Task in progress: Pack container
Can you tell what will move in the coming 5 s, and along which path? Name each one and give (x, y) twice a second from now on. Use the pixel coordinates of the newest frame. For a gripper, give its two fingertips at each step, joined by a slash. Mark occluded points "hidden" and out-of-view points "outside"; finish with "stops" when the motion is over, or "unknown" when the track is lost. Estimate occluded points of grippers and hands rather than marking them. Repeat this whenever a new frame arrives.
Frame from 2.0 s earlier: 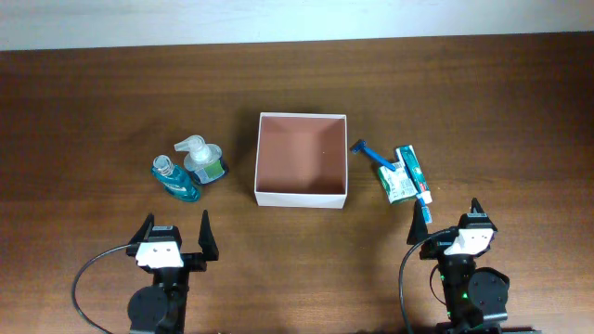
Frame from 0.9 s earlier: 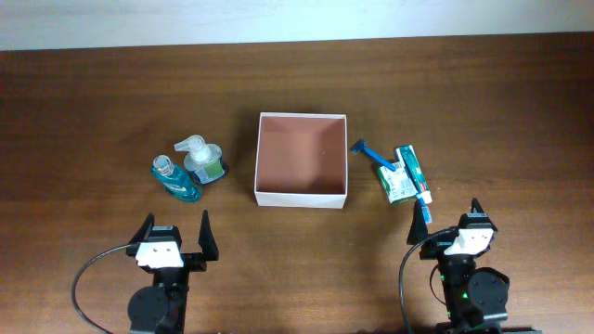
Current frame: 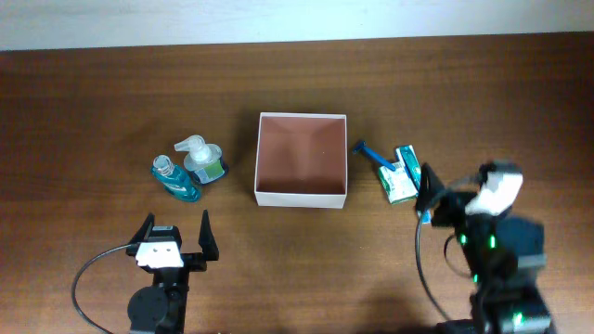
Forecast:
robot's right gripper: (424, 162)/(474, 165) (407, 126)/(455, 131) (395, 136)/(439, 120) (388, 156)/(404, 146) (375, 157)/(385, 149) (372, 157)/(382, 149) (370, 157)/(381, 147) (370, 158)/(381, 148) (369, 160)/(381, 150) (369, 163)/(378, 155) (371, 163)/(377, 157)

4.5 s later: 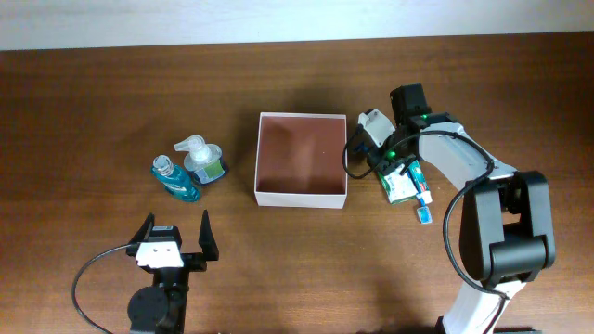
blue razor: (374, 155) (374, 155) (374, 155) (376, 137) (380, 106) (336, 122) (326, 134) (327, 144) (330, 153) stops
robot's right gripper: (369, 163)/(378, 155) (371, 163)/(377, 157) (372, 163)/(376, 160) (374, 142)/(374, 142) (383, 104)/(383, 104) (328, 127)/(328, 127) (322, 138)/(322, 138) (325, 153)/(325, 153) (327, 153)/(329, 153) (321, 151)/(331, 149) (334, 113)/(348, 109)

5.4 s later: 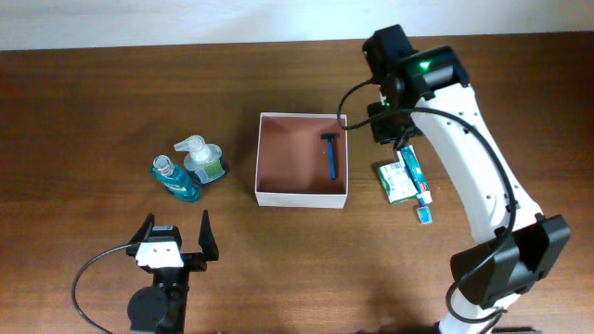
green and white soap packet: (396, 183) (396, 183) (396, 183) (396, 183) (396, 183) (396, 183) (396, 183) (396, 183) (396, 183) (401, 168) (401, 123)
robot's right gripper: (387, 135)/(407, 130) (378, 158)/(406, 150) (372, 167)/(401, 157) (379, 160)/(411, 145) (396, 165)/(431, 154) (384, 181)/(418, 168) (380, 179)/(410, 169) (377, 188)/(406, 179) (382, 190)/(403, 184) (398, 175)/(410, 172) (396, 123)/(408, 121)

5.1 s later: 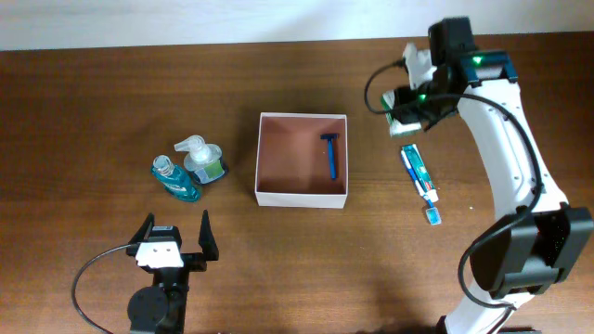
green and white soap packet: (401, 112) (349, 115) (322, 133) (318, 148) (320, 148) (322, 148) (321, 152) stops
robot's right gripper: (391, 110)/(403, 109) (337, 110)/(349, 108) (312, 136)/(323, 133) (313, 151)/(323, 148) (316, 147)/(327, 145) (318, 145)/(328, 144) (317, 150)/(328, 149) (315, 152)/(333, 149) (354, 77)/(378, 72) (486, 75)/(515, 77) (472, 119)/(495, 121)

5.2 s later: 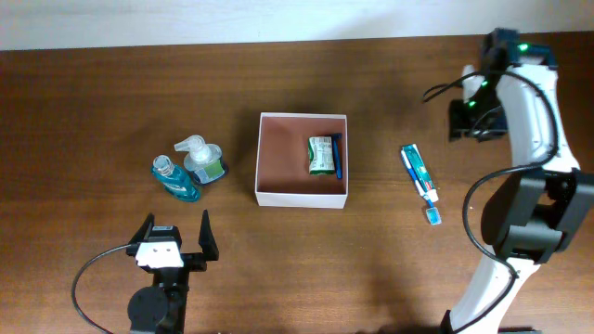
teal toothpaste tube: (420, 173) (420, 173) (420, 173) (420, 173) (420, 173) (420, 173) (420, 173) (420, 173) (422, 173) (415, 103) (357, 129)
robot's right gripper: (448, 140)/(470, 140) (424, 161)/(444, 159) (418, 171)/(436, 167) (418, 176)/(430, 174) (418, 172)/(430, 169) (418, 172)/(429, 169) (417, 166)/(429, 164) (417, 177)/(428, 175) (421, 178)/(423, 178) (409, 107)/(411, 107) (326, 130)/(329, 129)

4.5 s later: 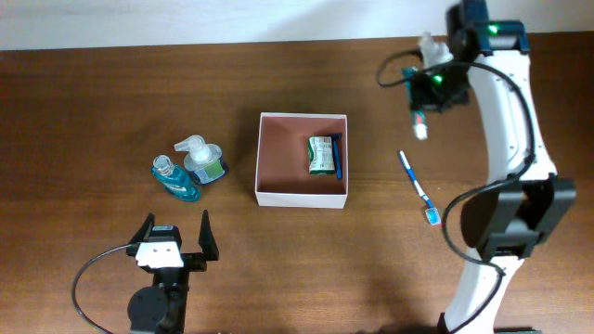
teal toothpaste tube: (415, 103) (357, 129) (325, 147) (329, 154) (333, 161) (335, 167) stops
robot's right gripper: (409, 107)/(411, 107) (326, 130)/(329, 129) (327, 155)/(330, 155) (330, 158)/(331, 158) (321, 159)/(340, 157) (354, 136)/(370, 132) (414, 126)/(437, 121) (405, 164)/(423, 160) (404, 187)/(418, 184) (417, 181)/(426, 179) (415, 192)/(423, 190)

